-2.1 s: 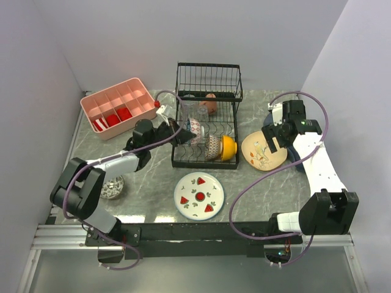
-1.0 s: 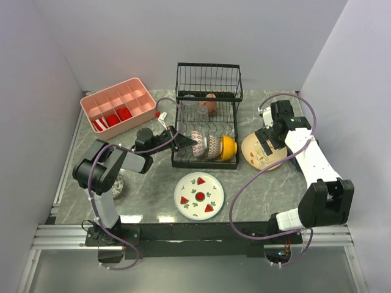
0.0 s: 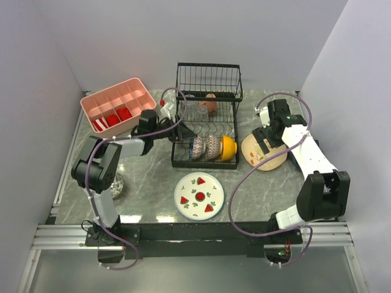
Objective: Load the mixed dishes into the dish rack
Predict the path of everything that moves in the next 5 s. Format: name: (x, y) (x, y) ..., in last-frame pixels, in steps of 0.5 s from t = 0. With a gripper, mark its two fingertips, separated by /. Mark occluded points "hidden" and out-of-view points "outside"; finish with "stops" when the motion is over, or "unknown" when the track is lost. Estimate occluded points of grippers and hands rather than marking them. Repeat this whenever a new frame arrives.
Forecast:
pink bowl with floral interior: (109, 186) (109, 186) (109, 186) (109, 186) (110, 183) (113, 168) (142, 149) (166, 139) (176, 144) (178, 146) (181, 147)
robot's left gripper: (191, 137)/(197, 135) (161, 137)/(173, 141) (114, 172)/(128, 183) (110, 190)/(121, 199) (114, 189)/(121, 196) (116, 190)/(117, 191) (153, 147)/(153, 147) (172, 136)/(172, 136) (176, 147)/(176, 147) (179, 149)/(179, 149) (179, 147)/(180, 147)
robot's right gripper: (267, 151)/(286, 141) (265, 147)/(284, 137) (262, 136)/(281, 126) (259, 133)/(278, 124) (260, 133)/(279, 124) (262, 132)/(282, 123) (264, 133)/(284, 124) (269, 137)/(290, 128) (271, 140)/(291, 130) (271, 144)/(292, 134) (273, 144)/(293, 135)

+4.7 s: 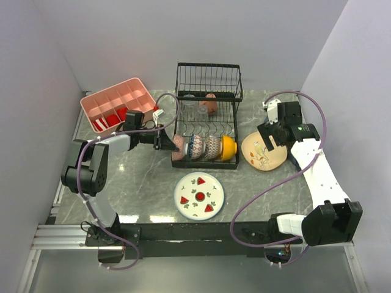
robot's left gripper: (179, 150)/(179, 150) (178, 146)/(181, 146) (167, 137)/(174, 138) (149, 136)/(159, 145) (156, 169)/(165, 173) (164, 180)/(173, 181) (171, 193)/(181, 194) (175, 193)/(181, 192) (179, 194)/(179, 194) (179, 194)/(179, 194) (172, 187)/(182, 187)
robot's right gripper: (272, 144)/(292, 134) (273, 145)/(293, 136) (271, 147)/(291, 138) (258, 152)/(277, 144) (241, 157)/(257, 151) (229, 183)/(241, 187) (222, 191)/(234, 197) (217, 192)/(228, 199) (212, 193)/(222, 200) (213, 198)/(217, 200) (219, 200)/(220, 200)

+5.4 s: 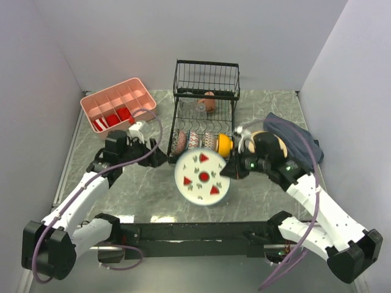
red and white patterned bowl: (194, 144) (194, 144) (194, 144) (195, 145) (198, 145) (201, 146) (201, 146) (204, 148) stops
pink bowl with floral interior: (179, 143) (179, 143) (179, 143) (180, 143) (183, 145) (186, 146) (186, 146) (189, 148) stops
white watermelon plate: (202, 176) (211, 91) (243, 65) (235, 57) (233, 58) (233, 59) (234, 67) stops
black wire dish rack: (203, 114) (203, 114) (203, 114) (205, 114) (207, 115) (209, 115) (210, 115) stops
yellow bowl: (224, 146) (224, 146) (224, 146) (226, 146) (229, 146) (231, 146) (232, 146) stops
brown patterned bowl: (209, 145) (209, 145) (209, 145) (211, 145) (213, 146) (216, 146) (217, 146) (220, 147) stops
robot's left gripper: (156, 154)/(168, 157) (149, 141)/(149, 141) (157, 147)/(157, 147) (170, 150)/(170, 150) (175, 153)/(175, 153) (176, 155)/(176, 155) (176, 155)/(177, 155) (168, 156)/(179, 155) (163, 142)/(178, 141) (159, 143)/(173, 142) (154, 148)/(168, 146)
robot's right gripper: (220, 172)/(221, 172) (229, 94)/(231, 94) (253, 73)/(255, 73) (242, 64)/(244, 64) (241, 62)/(242, 62) (240, 65)/(242, 66) (236, 73)/(238, 73) (227, 73)/(246, 73) (264, 76)/(288, 79) (277, 142)/(291, 152) (276, 154)/(285, 165)

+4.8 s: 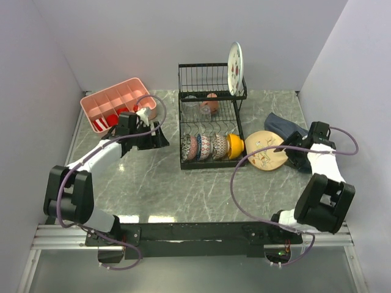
beige bird plate: (266, 151) (266, 151) (265, 139) (276, 139) (278, 125) (249, 99) (226, 66) (219, 56) (221, 62) (221, 66) (223, 67)
robot's left gripper: (154, 145)/(168, 144) (154, 150)/(168, 148) (154, 151)/(168, 148) (153, 144)/(168, 141) (154, 144)/(167, 143) (149, 143)/(162, 141) (134, 142)/(147, 137) (129, 141)/(141, 134) (131, 142)/(142, 135) (138, 142)/(150, 137) (138, 142)/(150, 136)
robot's right gripper: (275, 151)/(285, 163) (277, 156)/(285, 166) (279, 147)/(279, 147) (290, 145)/(290, 145) (299, 131)/(299, 131) (274, 98)/(274, 98) (245, 56)/(245, 56) (234, 53)/(234, 53) (230, 59)/(230, 59) (227, 65)/(227, 65) (227, 67)/(227, 67)

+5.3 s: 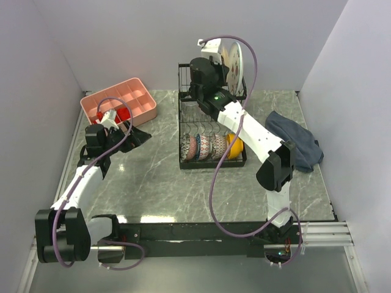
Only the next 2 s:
robot's right gripper: (228, 67)/(228, 67) (228, 67)/(228, 67) (226, 68)/(226, 68) (224, 68)/(226, 68) (218, 69)/(229, 69)

